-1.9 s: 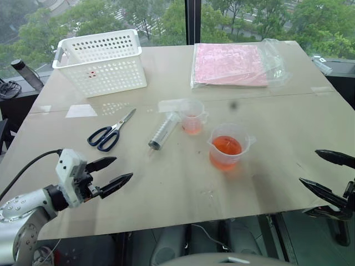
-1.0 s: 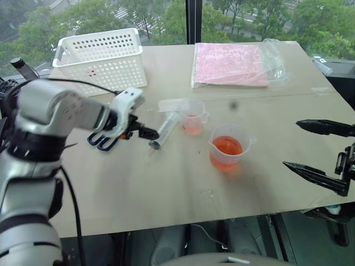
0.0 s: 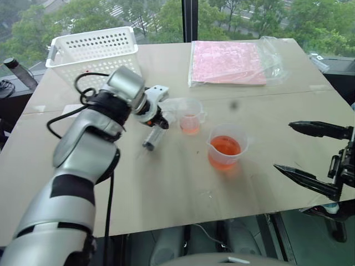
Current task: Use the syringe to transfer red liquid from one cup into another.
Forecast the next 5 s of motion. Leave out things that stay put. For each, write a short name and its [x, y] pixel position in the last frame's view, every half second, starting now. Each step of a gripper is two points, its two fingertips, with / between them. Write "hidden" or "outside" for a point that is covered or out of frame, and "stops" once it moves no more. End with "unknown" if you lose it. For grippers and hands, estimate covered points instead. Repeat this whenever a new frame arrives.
clear plastic syringe: [159, 130] [149, 105] [226, 69] [239, 118] [238, 123] [237, 129] [237, 132] [236, 131] [235, 129] [236, 127] [239, 129]
left gripper: [167, 127]/[157, 122] [159, 99]/[147, 95] [234, 73]/[222, 59] [244, 125]/[235, 110] [243, 131]/[234, 115] [243, 136]/[232, 121] [242, 139]/[231, 123] [241, 138]/[231, 123] [240, 136]/[230, 122] [240, 136]/[229, 122] [242, 140]/[231, 124]
right gripper: [273, 165]/[288, 125] [277, 155]/[293, 118] [287, 156]/[308, 124] [301, 178]/[324, 148] [277, 153]/[299, 130] [253, 128]/[274, 111] [238, 114]/[258, 103] [240, 113]/[253, 106] [241, 110]/[250, 105] [243, 106]/[251, 100] [249, 107]/[263, 95]

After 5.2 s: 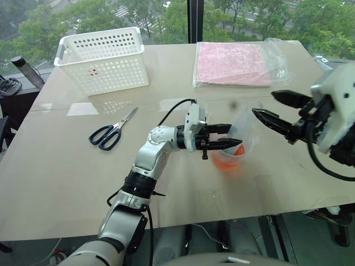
clear plastic syringe: [241, 130] [235, 108] [225, 68] [197, 52] [200, 80] [196, 90] [195, 93] [194, 95] [192, 96] [187, 92] [186, 78]
left gripper: [242, 141]/[232, 126] [239, 119]/[229, 106] [232, 76]/[220, 67] [205, 52]/[192, 45] [206, 85]/[196, 76] [202, 96]/[192, 88] [202, 99]/[191, 91] [200, 101]/[190, 93] [198, 102]/[188, 94] [194, 95]/[183, 87] [194, 79]/[180, 72]
right gripper: [252, 109]/[271, 93] [288, 162]/[306, 134] [294, 174]/[312, 141] [273, 153]/[293, 119] [254, 122]/[275, 93] [209, 65]/[234, 50] [197, 69]/[220, 56] [195, 70]/[207, 63] [192, 75]/[198, 70] [184, 86]/[194, 75] [177, 103]/[195, 84]

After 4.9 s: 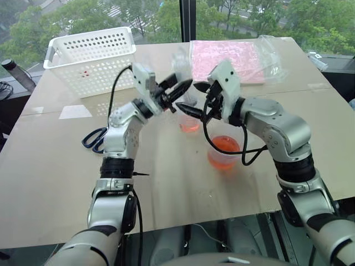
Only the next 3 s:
clear plastic syringe: [185, 79] [190, 74] [202, 77] [231, 81] [292, 104] [282, 131] [274, 140]
left gripper: [192, 80]/[179, 73] [198, 75]/[184, 68] [210, 80]/[194, 70] [199, 85]/[189, 69] [178, 147]/[173, 120] [173, 159]/[166, 128] [169, 161]/[160, 129]
right gripper: [175, 104]/[193, 84] [185, 101]/[204, 81] [187, 96]/[205, 78] [220, 87]/[233, 76] [280, 108]/[291, 104] [277, 133]/[289, 124] [278, 142]/[292, 128]

